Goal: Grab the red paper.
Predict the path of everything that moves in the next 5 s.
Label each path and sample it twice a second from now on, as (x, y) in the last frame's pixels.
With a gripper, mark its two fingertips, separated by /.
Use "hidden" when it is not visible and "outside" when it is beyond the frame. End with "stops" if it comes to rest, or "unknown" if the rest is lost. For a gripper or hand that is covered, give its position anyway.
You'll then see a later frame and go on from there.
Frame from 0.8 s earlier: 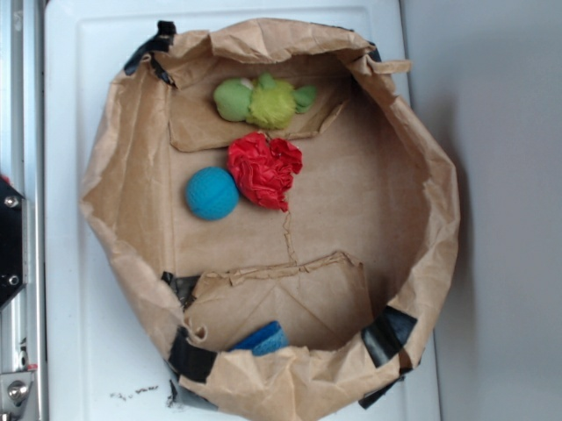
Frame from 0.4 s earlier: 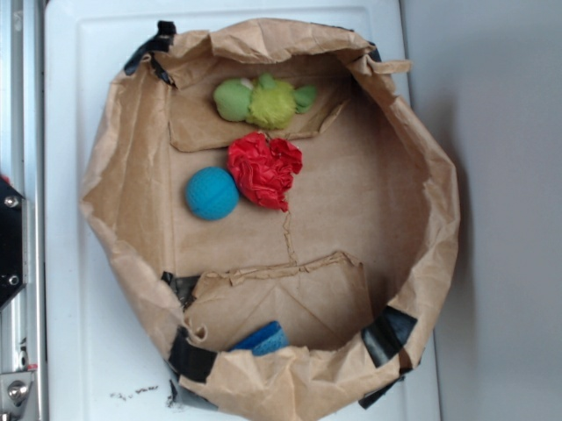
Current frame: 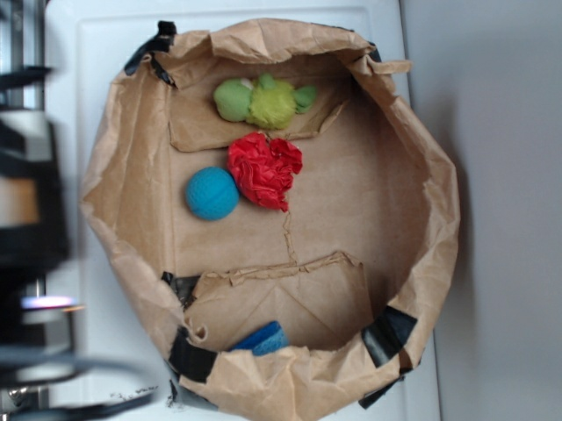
crumpled red paper: (264, 170) (264, 170) (264, 170) hidden hidden hidden hidden (243, 177) (243, 177) hidden (234, 182)
blue ball: (212, 193) (212, 193) hidden (212, 193) (212, 193) hidden (199, 203) (198, 210) (198, 213) (186, 222) hidden
black robot gripper: (26, 145)/(26, 246) (116, 145)/(116, 236) (190, 126)/(190, 208) (256, 112)/(256, 187) (262, 121)/(264, 195) (259, 137)/(263, 205) (259, 152)/(262, 200) (266, 148)/(266, 184) (285, 132)/(285, 193) (282, 153)/(276, 211) (290, 164)/(286, 203)

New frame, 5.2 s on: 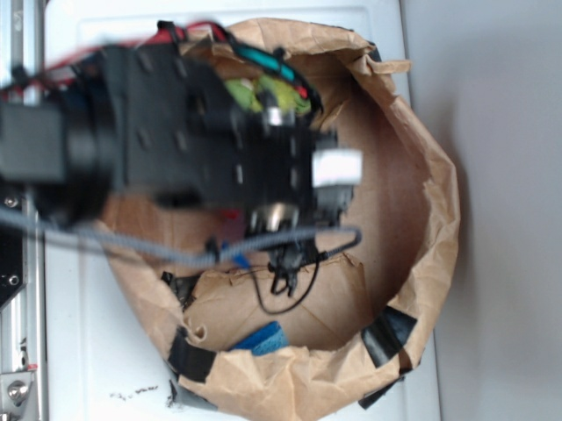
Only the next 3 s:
black robot gripper: (294, 167)/(292, 197) (284, 109)/(282, 163) (235, 103)/(234, 169) (222, 116)/(223, 185) (233, 140)/(237, 209) (241, 159)/(244, 205) (241, 165)/(244, 202)

